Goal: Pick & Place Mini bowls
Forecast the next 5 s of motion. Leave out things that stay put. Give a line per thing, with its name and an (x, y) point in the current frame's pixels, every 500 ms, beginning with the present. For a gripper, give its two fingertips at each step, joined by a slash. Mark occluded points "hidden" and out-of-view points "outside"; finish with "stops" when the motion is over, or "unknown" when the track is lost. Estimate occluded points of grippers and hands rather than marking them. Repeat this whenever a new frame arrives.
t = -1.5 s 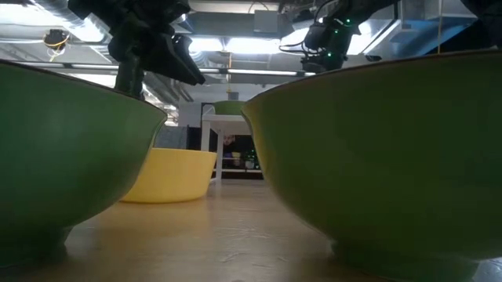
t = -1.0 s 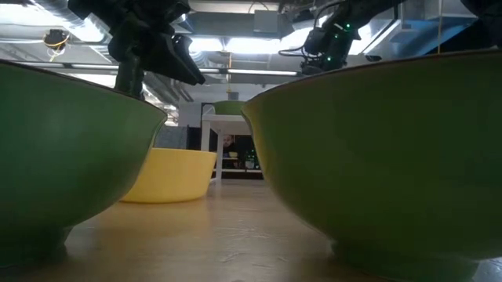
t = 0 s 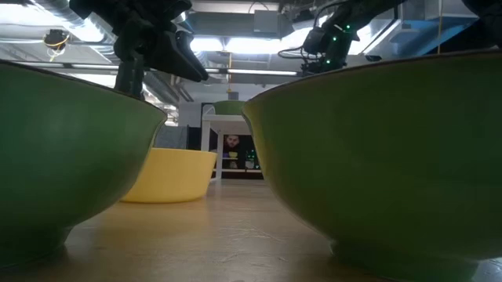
robot's left gripper: (207, 78)/(200, 80) (206, 81)/(202, 83) (215, 61)/(216, 59) (211, 34)/(215, 30) (127, 76)/(117, 67) (68, 107)/(60, 103) (69, 108)/(65, 108) (47, 137)/(34, 140) (42, 148)/(30, 153) (33, 152)/(32, 152) (47, 148)/(46, 148)
robot's right gripper: (317, 109)/(317, 109) (301, 56)/(301, 57) (291, 51)/(291, 51) (292, 69)/(291, 71) (291, 58)/(289, 65) (291, 58)/(289, 65) (291, 58)/(290, 65) (293, 63)/(292, 71) (293, 63)/(292, 71) (302, 54)/(300, 63) (311, 61)/(310, 70)

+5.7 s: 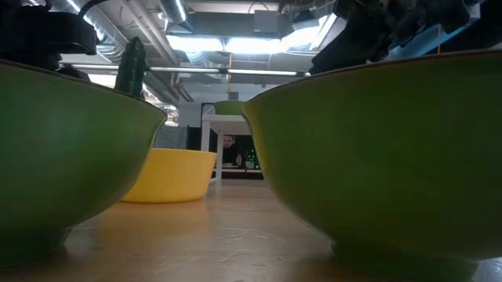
green ceramic bowl: (384, 159) (384, 159) (374, 139) (349, 132) (350, 135) (388, 150) (394, 165) (398, 168) (372, 162) (286, 102) (229, 45)
robot's left gripper: (67, 142)/(46, 144) (117, 112)/(111, 115) (123, 102)/(119, 100) (116, 97)/(111, 94) (117, 97)/(111, 94) (117, 97)/(111, 94) (116, 97)/(111, 94) (119, 96)/(114, 93) (119, 96)/(114, 93) (114, 99)/(107, 95) (112, 96)/(105, 93)
robot's right gripper: (313, 61)/(310, 70) (356, 52)/(339, 74) (361, 161)/(340, 177) (335, 150)/(329, 154) (381, 126)/(357, 134) (357, 136)/(336, 138) (416, 106)/(384, 109) outside/(451, 108) outside/(472, 145) (331, 66)/(329, 66) (240, 36)/(240, 36)

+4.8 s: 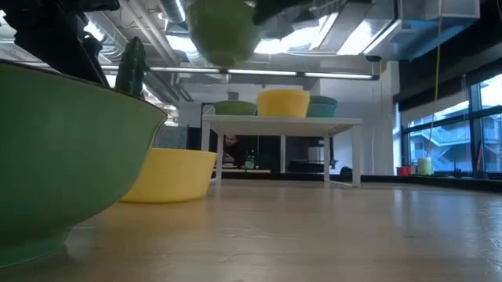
green ceramic bowl: (224, 30) (237, 68) (238, 91) (235, 100) (235, 106) stops
robot's left gripper: (110, 97)/(103, 94) (112, 96)/(105, 92) (111, 97)/(104, 94) (112, 97)/(105, 95) (111, 98)/(105, 95) (111, 98)/(106, 96) (112, 98)/(106, 97) (112, 98)/(106, 97) (112, 98)/(106, 97) (101, 102)/(91, 99) (104, 135)/(69, 137)
robot's right gripper: (253, 25)/(252, 24) (249, 69)/(249, 69) (244, 87)/(244, 87) (242, 87)/(241, 85) (250, 89)/(249, 87) (254, 95)/(254, 95) (252, 98)/(252, 97) (253, 98)/(253, 98) (253, 103)/(253, 103) (254, 76)/(254, 76) (268, 54)/(268, 54)

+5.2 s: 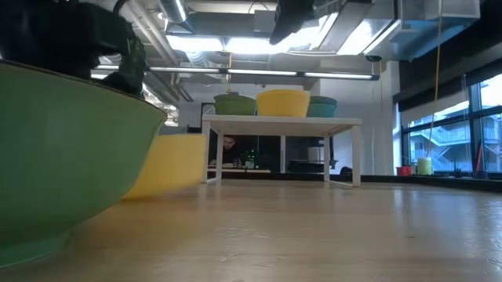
yellow plastic bowl: (155, 165) (152, 147) (232, 74) (280, 66) (282, 82) (282, 88) (283, 91) (284, 94) stops
robot's left gripper: (104, 161)/(77, 167) (112, 156)/(112, 156) (230, 63)/(230, 63) (282, 58)/(282, 58) (282, 77)/(282, 77) (292, 62)/(293, 63) (293, 56)/(297, 59) (296, 82)/(299, 83) (292, 75)/(293, 80) (244, 73)/(244, 76) (217, 44)/(209, 35)
robot's right gripper: (271, 45)/(271, 45) (286, 57)/(286, 57) (331, 36)/(332, 36) (336, 33)/(336, 33) (337, 36)/(337, 36) (337, 36)/(337, 36) (337, 39)/(337, 39) (338, 41)/(338, 41) (338, 41)/(338, 41) (344, 51)/(344, 51) (347, 52)/(347, 52)

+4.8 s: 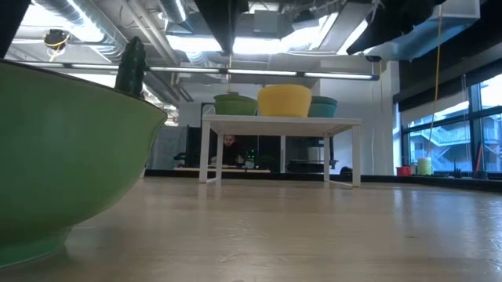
green ceramic bowl: (67, 157) (67, 157) (81, 147) (95, 137) (121, 122) (195, 90) (239, 75) (237, 85) (236, 95) (235, 99) (235, 99)
robot's left gripper: (226, 54)/(222, 51) (188, 66)/(172, 52) (126, 128)/(88, 115) (88, 154)/(73, 151) (194, 69)/(193, 69) (218, 33)/(218, 33) (222, 84)/(223, 84) (212, 90)/(216, 89) (212, 91)/(219, 90) (248, 82)/(255, 81) (254, 95)/(260, 94)
robot's right gripper: (346, 52)/(346, 52) (350, 55)/(350, 56) (348, 53)/(348, 53) (348, 53)/(348, 53) (346, 51)/(346, 51) (343, 47)/(343, 47) (343, 47)/(343, 47) (343, 47)/(343, 48) (343, 47)/(343, 48) (328, 54)/(328, 54) (328, 55)/(328, 55)

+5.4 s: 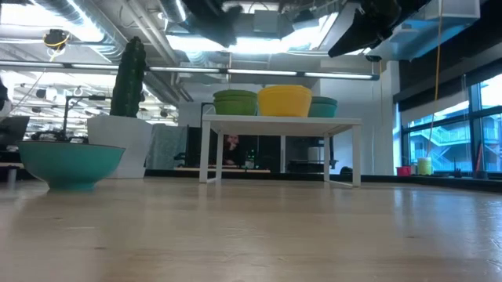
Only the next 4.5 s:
teal ceramic bowl: (71, 164) (71, 164) (71, 164) (71, 164) (89, 161) (121, 157) (153, 156) (169, 152) (194, 156) (252, 162)
robot's left gripper: (233, 51)/(239, 50) (180, 67)/(183, 65) (78, 83)/(69, 75) (45, 121)/(21, 120) (51, 158)/(26, 165) (75, 156)/(73, 157) (115, 157)/(113, 158) (120, 156)/(118, 157) (147, 149)/(138, 152) (188, 117)/(177, 124)
robot's right gripper: (328, 55)/(328, 55) (320, 72)/(320, 72) (304, 61)/(304, 61) (303, 59)/(304, 62) (303, 56)/(304, 60) (275, 74)/(272, 76) (243, 79)/(229, 74) (214, 146)/(201, 137) (228, 159)/(226, 157) (285, 145)/(283, 145)

